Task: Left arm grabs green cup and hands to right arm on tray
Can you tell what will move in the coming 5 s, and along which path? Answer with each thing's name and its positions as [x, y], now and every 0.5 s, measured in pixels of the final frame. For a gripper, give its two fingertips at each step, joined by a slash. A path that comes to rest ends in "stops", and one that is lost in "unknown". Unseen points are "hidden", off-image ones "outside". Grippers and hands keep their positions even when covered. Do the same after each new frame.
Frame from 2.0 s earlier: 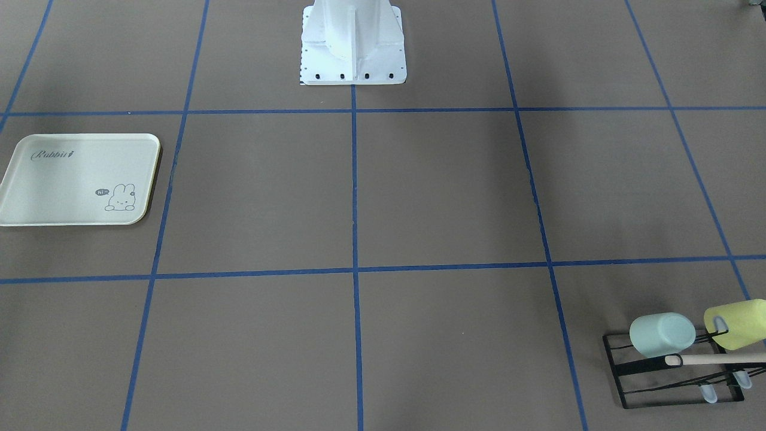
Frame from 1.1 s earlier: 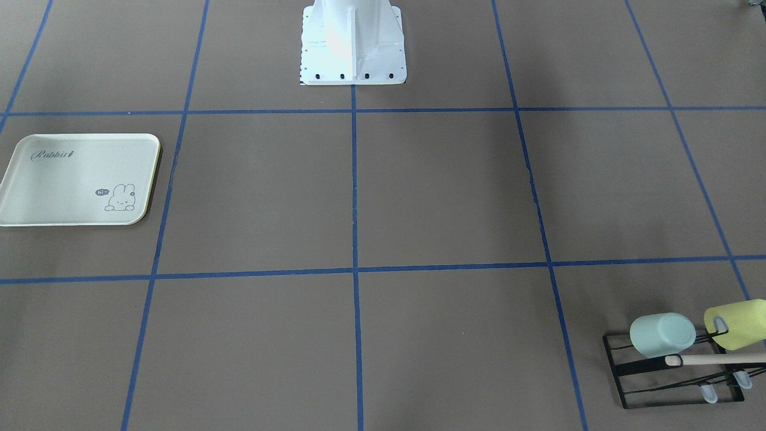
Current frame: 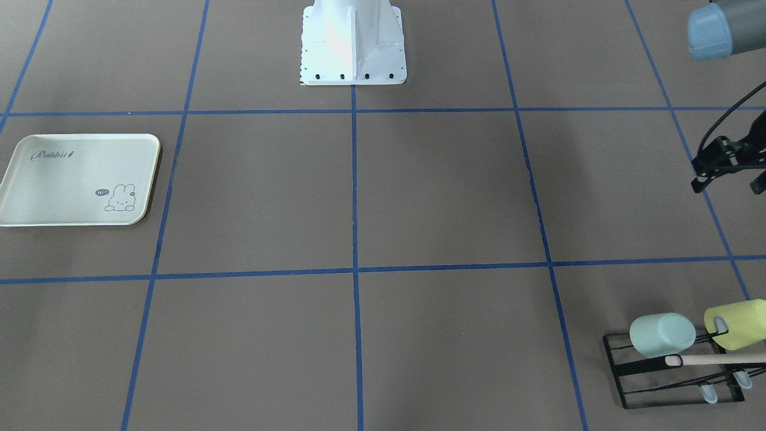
robot's left gripper: [759, 190]/[703, 189] [717, 251]/[658, 252] [709, 301]/[652, 303] [710, 317]/[653, 319] [708, 326]/[652, 329] [705, 330]/[652, 333] [696, 330]/[646, 333] [687, 331]/[640, 334] [689, 331]/[643, 333] [695, 332]/[651, 334] [694, 334]/[654, 336]
robot's right gripper: outside outside outside outside outside [1, 160]/outside stops

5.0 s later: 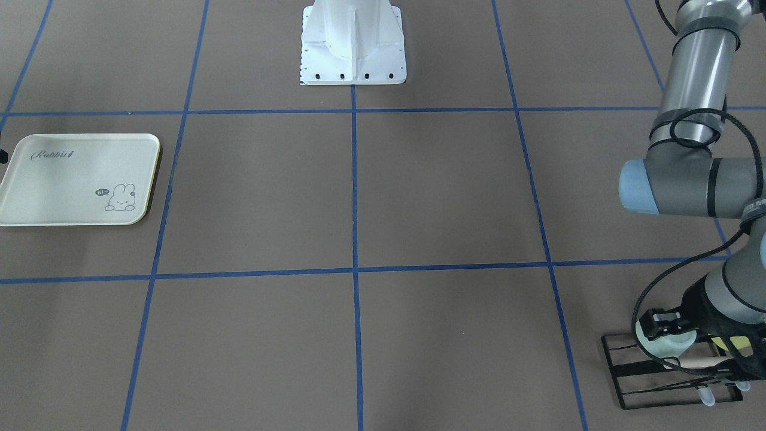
pale green cup: [667, 334] [633, 282] [599, 231] [558, 185] [498, 152] [438, 119] [424, 82] [433, 52] [428, 30] [423, 9] [415, 3]
robot's left gripper: [695, 334]/[654, 336] [714, 304]/[671, 307] [692, 224]/[648, 227] [567, 164]/[531, 166] [483, 135]/[455, 132] [443, 116]/[429, 116] [430, 82]/[430, 86] [454, 37]/[474, 49] [451, 1]/[471, 20] outside/[451, 3] outside/[436, 6]
robot's right gripper: [6, 161]/outside [10, 161]/outside [31, 170]/outside [94, 184]/[44, 200] [203, 172]/[158, 186] [257, 130]/[222, 149] [288, 79]/[263, 104] [329, 27]/[317, 59] [354, 7]/[345, 44] [367, 1]/[356, 39] outside/[364, 34]

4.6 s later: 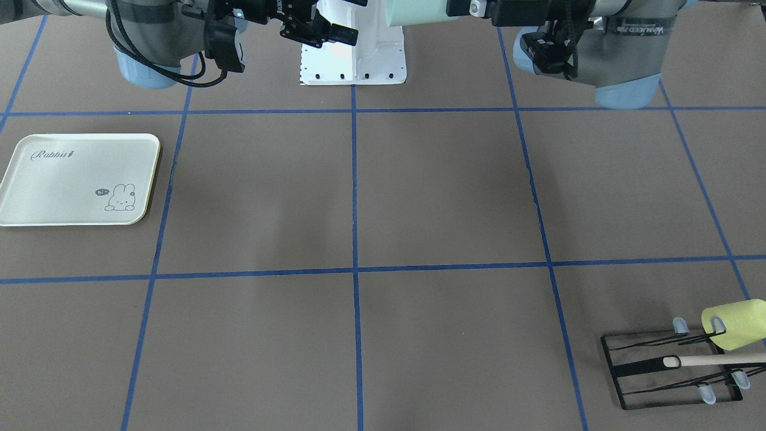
pale green cup: [421, 4] [412, 3] [404, 3] [397, 2] [392, 1] [386, 1] [327, 39] [254, 85] [167, 129] [80, 174] [57, 179]
robot's left gripper: outside/[446, 4] outside/[434, 5] outside outside outside/[421, 4] outside/[436, 11] outside/[464, 17] [463, 50]/[475, 49] [475, 93]/[474, 91] [477, 104]/[473, 102] [476, 108]/[472, 107]
robot's right gripper: outside/[358, 38] outside/[365, 33] outside/[377, 22] outside/[387, 7] outside outside [335, 27]/[335, 28] [240, 105]/[240, 106] [123, 154]/[122, 155] [59, 185]/[58, 185] [39, 179]/[37, 179]

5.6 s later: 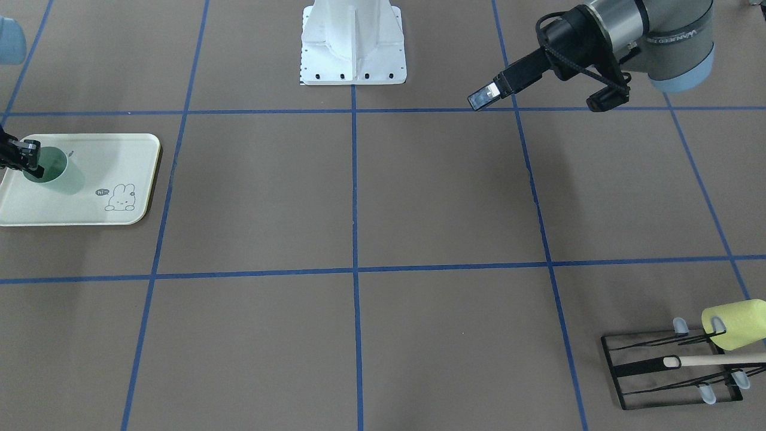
robot's left gripper: [475, 108]/[471, 106] [475, 107]/[471, 106] [475, 107]/[471, 105] [475, 106]/[471, 105] [486, 126]/[480, 127] [579, 177]/[561, 179] [740, 189]/[698, 188] outside/[757, 146] outside outside outside
robot's right gripper: [42, 175]/[40, 175] [41, 176]/[39, 176] [46, 178]/[43, 178] [56, 176]/[29, 177] [30, 156]/outside outside outside outside outside outside outside

